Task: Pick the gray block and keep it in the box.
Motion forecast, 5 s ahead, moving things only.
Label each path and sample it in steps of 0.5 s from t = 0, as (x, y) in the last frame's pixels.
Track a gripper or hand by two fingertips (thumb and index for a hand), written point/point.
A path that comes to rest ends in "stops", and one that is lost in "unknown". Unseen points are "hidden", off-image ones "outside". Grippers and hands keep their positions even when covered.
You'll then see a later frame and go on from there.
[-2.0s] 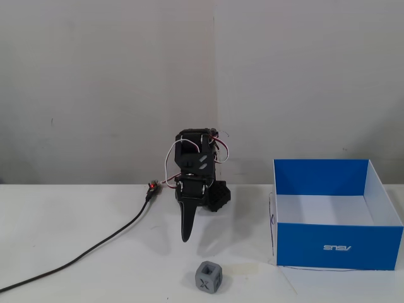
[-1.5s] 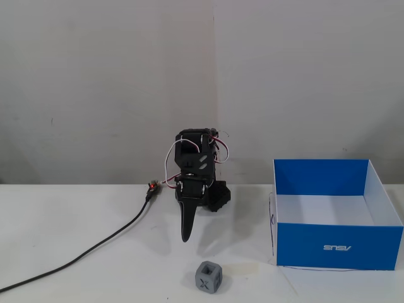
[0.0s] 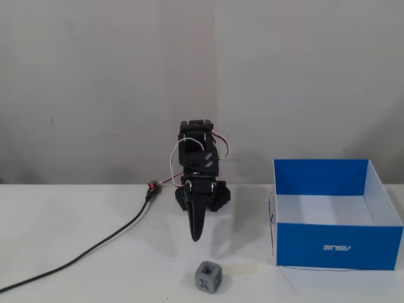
gray block: (209, 277) (209, 277) (209, 277) (209, 277) (209, 277) (209, 277) (208, 277) (205, 278) (205, 273) (214, 254) (250, 220)
gripper: (198, 242)/(198, 242) (197, 242)/(197, 242) (194, 251)/(197, 252) (207, 256)/(226, 263) (199, 257)/(220, 266) (197, 264)/(217, 275) (201, 272)/(219, 282) (202, 273)/(213, 279) (202, 268)/(213, 274) (211, 251)/(223, 256) (243, 222)/(257, 224)

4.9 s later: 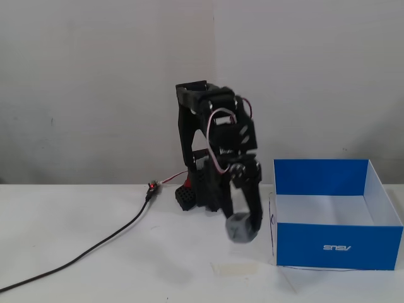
gray block: (241, 228) (286, 191) (307, 173) (314, 177) (307, 212) (305, 218) (305, 218) (305, 218) (305, 218) (305, 212) (311, 195)
human hand: outside outside outside outside outside outside outside outside (328, 191)/(324, 183) (307, 216)/(296, 198) (311, 205)/(302, 189)
gripper: (235, 229)/(249, 231) (277, 196)/(293, 193) (301, 172)/(316, 167) (309, 170)/(324, 165) (319, 180)/(350, 171) (311, 190)/(311, 190) (259, 215)/(259, 215) (208, 234)/(208, 234) (194, 245)/(194, 245) (183, 244)/(183, 244) (183, 241)/(183, 241)

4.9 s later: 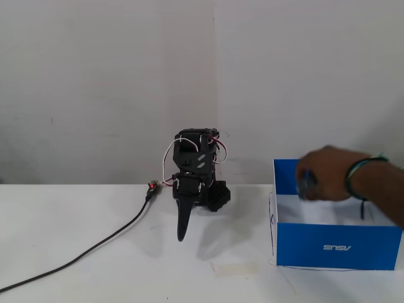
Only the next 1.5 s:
gray block: (307, 187) (324, 227) (339, 265) (345, 288)
human hand: (308, 196)/(299, 182) (325, 243)/(313, 214) (343, 285)/(326, 246) (357, 302)/(330, 271)

